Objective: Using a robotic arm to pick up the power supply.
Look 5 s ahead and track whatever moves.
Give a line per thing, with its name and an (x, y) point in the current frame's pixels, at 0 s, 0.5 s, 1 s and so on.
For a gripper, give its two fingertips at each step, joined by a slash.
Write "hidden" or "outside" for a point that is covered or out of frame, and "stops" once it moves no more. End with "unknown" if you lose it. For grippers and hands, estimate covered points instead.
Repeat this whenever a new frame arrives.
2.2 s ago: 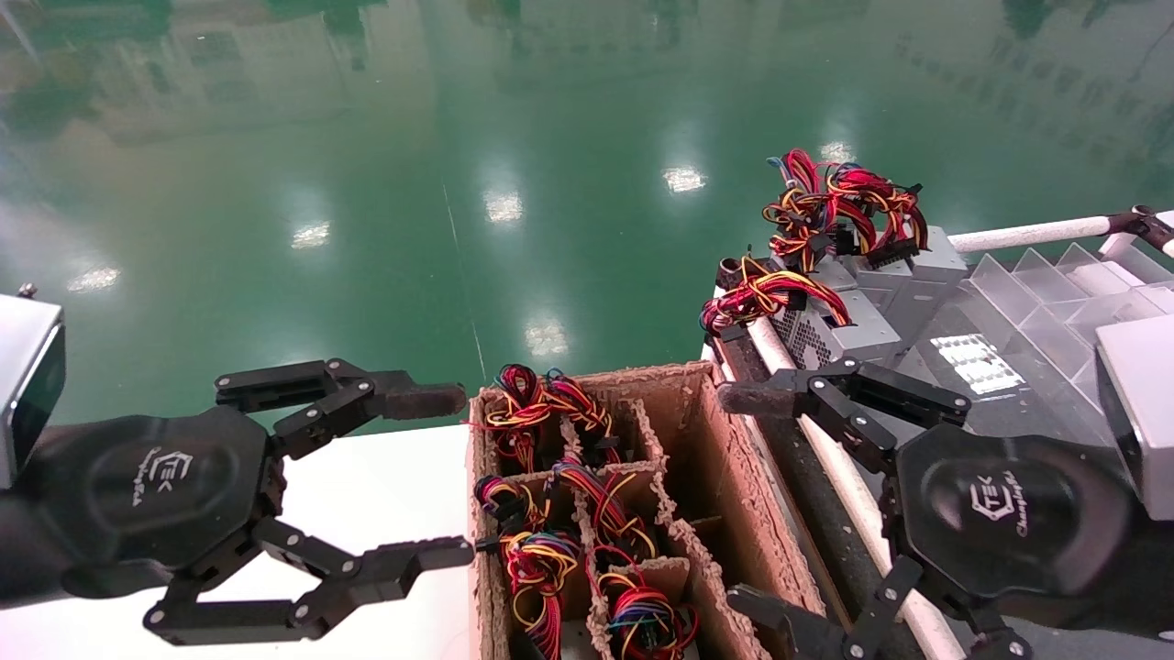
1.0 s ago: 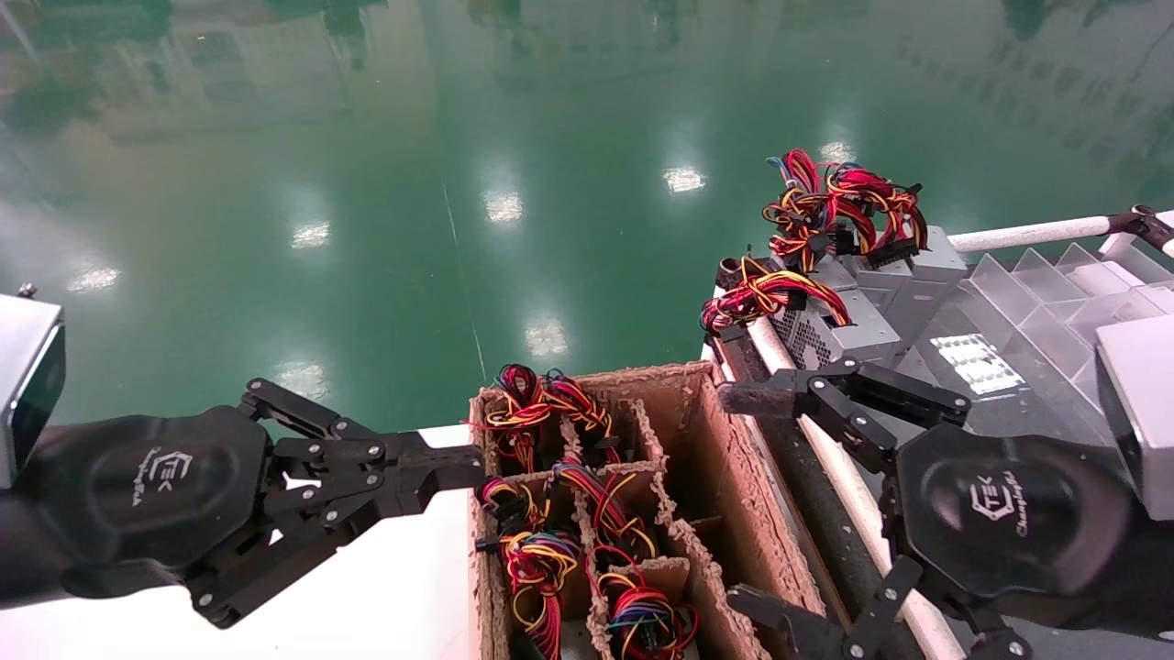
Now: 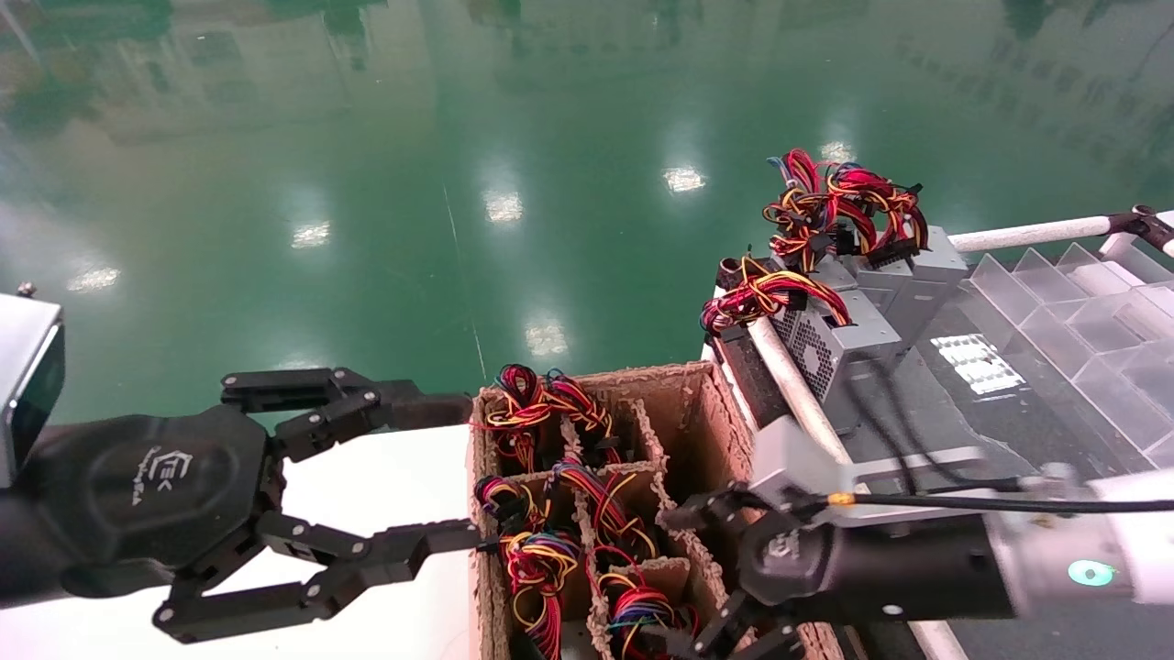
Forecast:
grey power supply with coloured cables: (649, 634) (649, 634) (649, 634) (649, 634) (647, 634) (647, 633) (648, 632) (648, 632) (652, 626) (664, 609) (707, 436)
robot's left gripper: (457, 447)/(457, 365) (437, 488)/(439, 335) (424, 506)/(428, 324) stops
robot's right gripper: (650, 654)/(666, 555) outside/(653, 595) outside/(653, 616) outside/(637, 617) outside/(636, 610) outside/(635, 612) (623, 643)/(629, 623) (622, 640)/(624, 635) (616, 629)/(617, 625) (628, 546)/(628, 542) (698, 327)/(700, 325)

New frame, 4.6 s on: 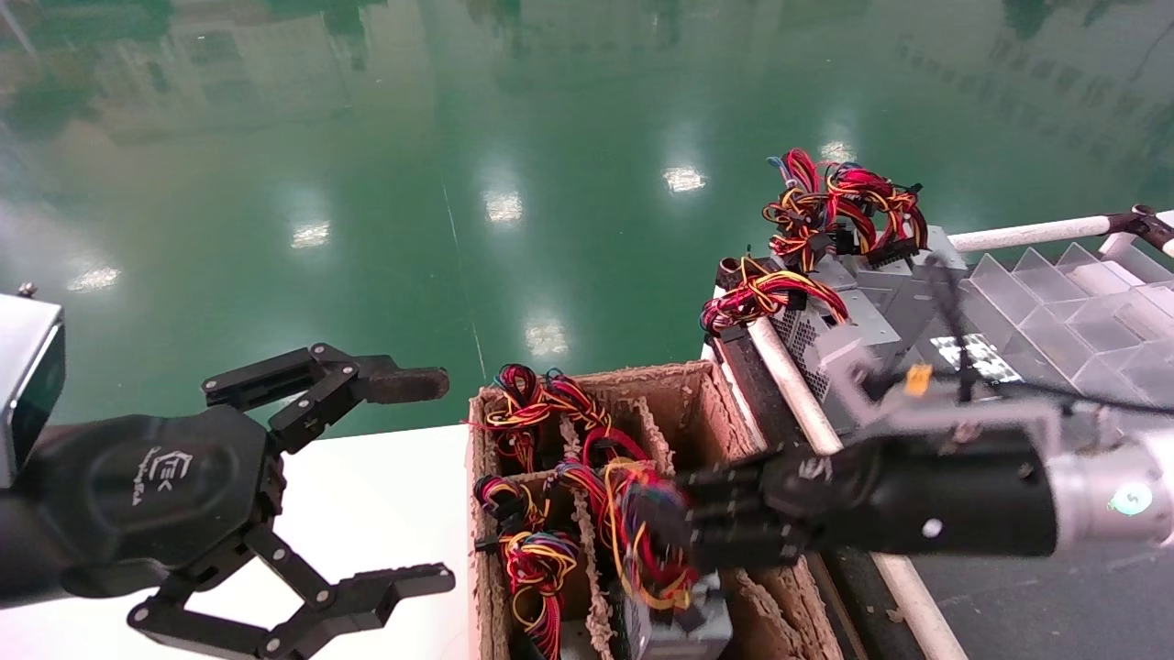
grey power supply with coloured cables: (666, 581) (717, 400) (824, 288) (884, 337) (935, 376) (948, 379) (951, 379) (937, 369) (924, 359) (907, 335) (891, 321)
robot's right gripper: (636, 510)/(637, 507) (721, 282)/(722, 281) (855, 179)/(856, 179) (936, 244)/(937, 244) (971, 277)/(972, 277) (980, 286)/(981, 286) (980, 275)/(981, 275) (962, 276)/(964, 276) (918, 261)/(921, 260) (875, 248)/(877, 247) (845, 244)/(848, 243)

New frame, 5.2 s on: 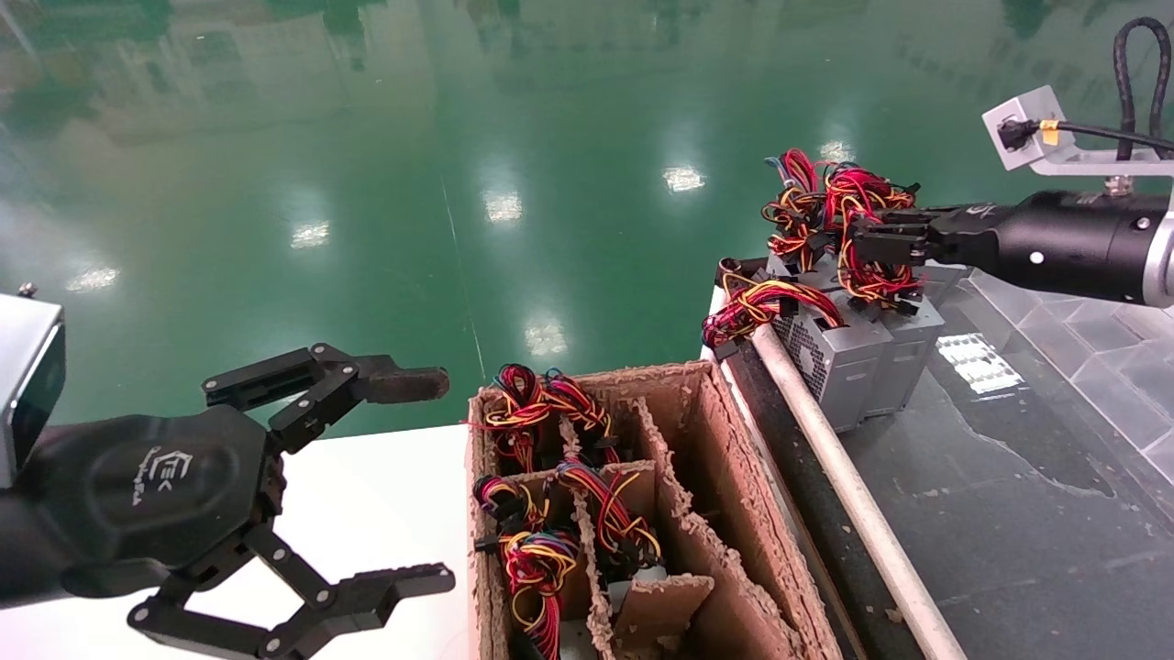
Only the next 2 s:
robot's right gripper: (841, 250)/(844, 249) (848, 254)/(851, 252) (858, 249)/(874, 240) (870, 212)/(906, 192) (816, 245)/(855, 211)

